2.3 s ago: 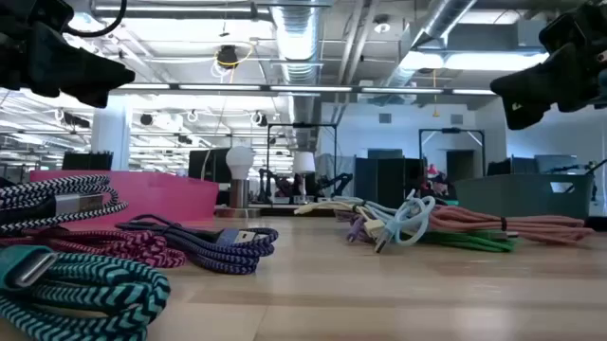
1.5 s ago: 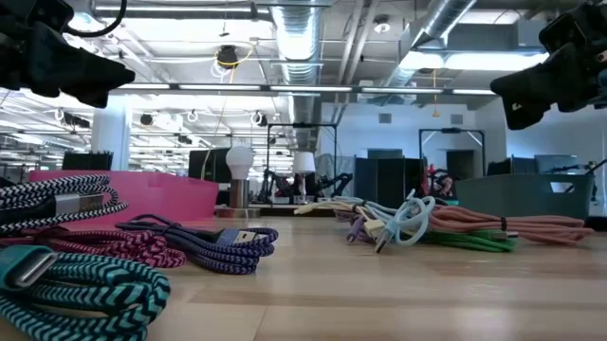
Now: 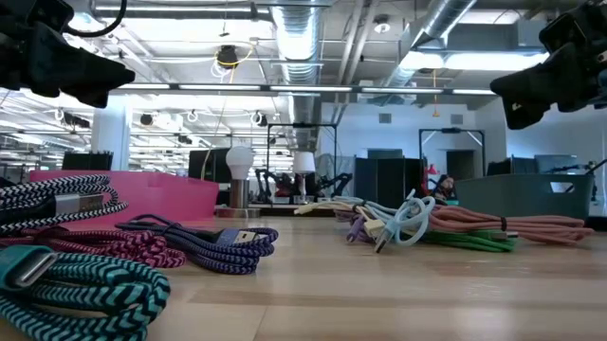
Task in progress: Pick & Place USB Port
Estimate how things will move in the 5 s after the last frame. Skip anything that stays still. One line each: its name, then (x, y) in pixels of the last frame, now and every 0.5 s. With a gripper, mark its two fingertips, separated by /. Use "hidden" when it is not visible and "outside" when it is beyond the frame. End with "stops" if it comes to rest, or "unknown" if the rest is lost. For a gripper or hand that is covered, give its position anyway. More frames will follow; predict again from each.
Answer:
light blue USB cable: (405, 221) (405, 221) (405, 221) (405, 221) (405, 221) (405, 221) (405, 221) (405, 221) (405, 221) (405, 221) (392, 217)
robot's left gripper: (131, 74)/(122, 69) (131, 73)/(122, 68) (131, 71)/(122, 66) (132, 62)/(123, 55) (133, 53)/(124, 46) (126, 27)/(114, 17) (132, 39)/(121, 31) stops
robot's right gripper: (490, 90)/(490, 90) (490, 90)/(490, 90) (490, 89)/(490, 89) (489, 78)/(489, 78) (490, 29)/(490, 30) (500, 16)/(500, 16) (484, 42)/(483, 42) (513, 65)/(508, 69) (536, 148)/(513, 155) (550, 221)/(530, 216) (547, 233)/(539, 231)

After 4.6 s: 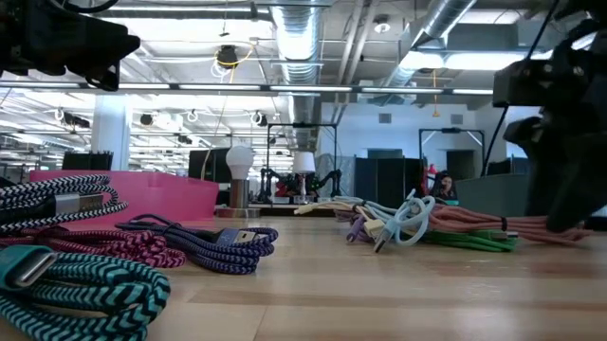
salmon pink USB cable: (506, 224) (503, 222) (477, 131) (483, 119) (514, 132) (520, 143) (517, 153) (515, 162) hidden hidden hidden
light blue USB cable: (405, 221) (389, 216) (402, 218) (406, 219) stops
robot's right gripper: (552, 229)/(532, 223) (544, 226)/(542, 226) (494, 139)/(494, 139) (501, 124)/(501, 124) (534, 137)/(534, 137) (546, 143)/(546, 143) (549, 150)/(549, 150) (528, 163)/(528, 163) (533, 182)/(534, 182) (529, 187)/(533, 184) (504, 169)/(509, 165)

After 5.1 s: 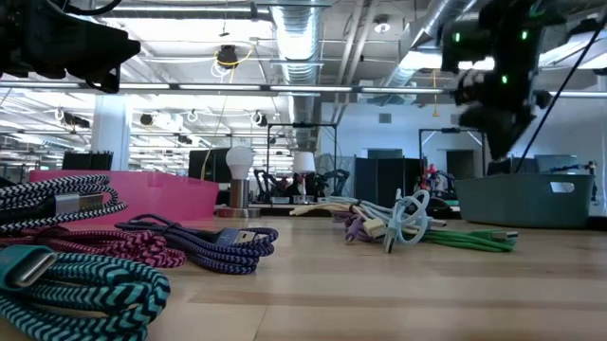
robot's left gripper: (135, 43)/(124, 36) (135, 44)/(124, 36) (135, 44)/(124, 36) (135, 45)/(124, 37) (135, 45)/(124, 37) (136, 37)/(124, 28) (168, 27)/(158, 18) (193, 4)/outside (216, 23)/(217, 17) (134, 136)/(135, 135) (100, 133)/(100, 133)
robot's right gripper: (492, 156)/(497, 153) (447, 68)/(449, 73) (472, 3)/(465, 13) (464, 9)/(461, 12) (464, 20)/(463, 20) (459, 50)/(459, 51) (455, 55)/(455, 55) (457, 62)/(457, 62) (460, 73)/(459, 73) (464, 98)/(464, 98) (464, 113)/(464, 113)

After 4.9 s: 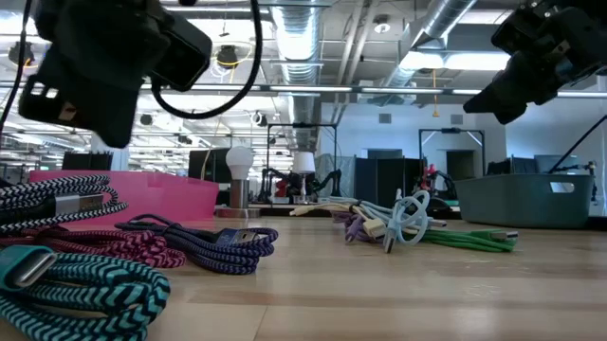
black and white braided USB cable: (55, 204) (55, 204) (55, 204) (49, 210) (31, 200) (29, 179) (67, 133) (137, 84) (198, 87) (190, 97) (168, 135)
teal and black braided USB cable: (81, 294) (81, 294) (81, 294) (81, 293) (72, 293) (64, 294) stops
magenta and black braided USB cable: (97, 247) (97, 247) (97, 247) (92, 248) (71, 245) (54, 243) stops
robot's left gripper: (108, 133)/(108, 133) (71, 132)/(76, 118) (112, 157)/(125, 129) (82, 190)/(98, 154) (34, 248)/(45, 223) (50, 208)/(50, 206) (150, 126)/(150, 125) (223, 62)/(223, 61) (222, 38)/(223, 38) (198, 40)/(198, 40) (175, 83)/(175, 83)
robot's right gripper: (465, 110)/(465, 110) (464, 130)/(464, 130) stops

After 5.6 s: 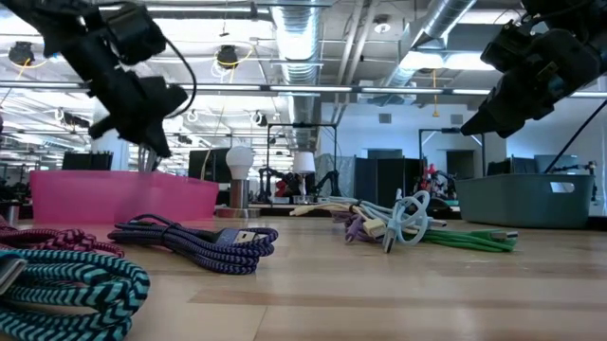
light blue USB cable: (407, 220) (407, 220) (407, 220) (407, 220) (407, 220) (407, 220) (407, 220) (407, 220) (408, 219) (409, 219) (374, 201)
robot's left gripper: (166, 156)/(166, 156) (155, 168)/(162, 167) (202, 130)/(209, 125) (220, 78)/(217, 71) (211, 46)/(207, 41) (212, 58)/(209, 53) stops
robot's right gripper: (462, 131)/(462, 131) (462, 131)/(462, 131) (462, 131)/(462, 131) (454, 117)/(454, 117) (441, 71)/(441, 71) (406, 95)/(406, 95) (409, 135)/(401, 130) (422, 173)/(399, 154) (409, 208)/(387, 186) (399, 208)/(384, 194) (396, 208)/(388, 200)

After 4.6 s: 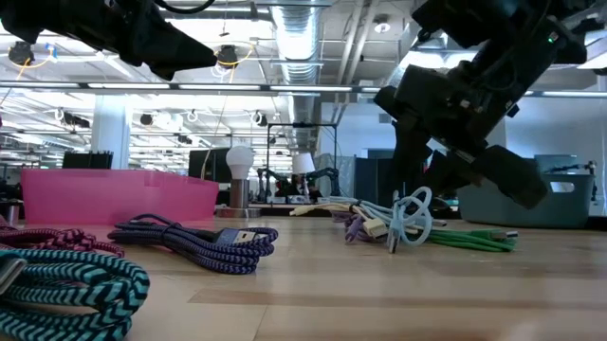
light blue USB cable: (409, 219) (365, 197) (357, 154) (383, 95) (437, 103) (468, 113) (497, 118) (517, 120) (526, 127) (527, 137) (522, 149)
robot's right gripper: (398, 209)/(384, 195) (396, 207)/(392, 204) (396, 176)/(396, 176) (413, 95)/(413, 95) (490, 115)/(490, 115) (514, 125)/(514, 125) (528, 116)/(528, 116) (551, 123)/(551, 123) (561, 127)/(561, 127) (553, 127)/(553, 127) (542, 158)/(542, 158)

